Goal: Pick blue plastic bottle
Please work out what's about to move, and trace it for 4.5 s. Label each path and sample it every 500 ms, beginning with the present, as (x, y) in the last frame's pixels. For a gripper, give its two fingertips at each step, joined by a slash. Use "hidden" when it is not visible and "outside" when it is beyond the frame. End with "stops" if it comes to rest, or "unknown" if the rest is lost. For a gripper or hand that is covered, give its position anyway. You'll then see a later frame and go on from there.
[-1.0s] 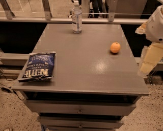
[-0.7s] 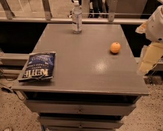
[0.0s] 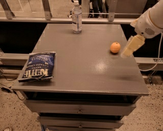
robot gripper: (123, 57)/(124, 51) (110, 46)/(112, 41) (103, 39)/(105, 35) (94, 37)/(96, 32) (82, 32)/(85, 27) (73, 27)/(77, 23) (71, 24)/(75, 20) (69, 23)/(73, 18) (69, 20)/(70, 16) (72, 19)/(74, 15)

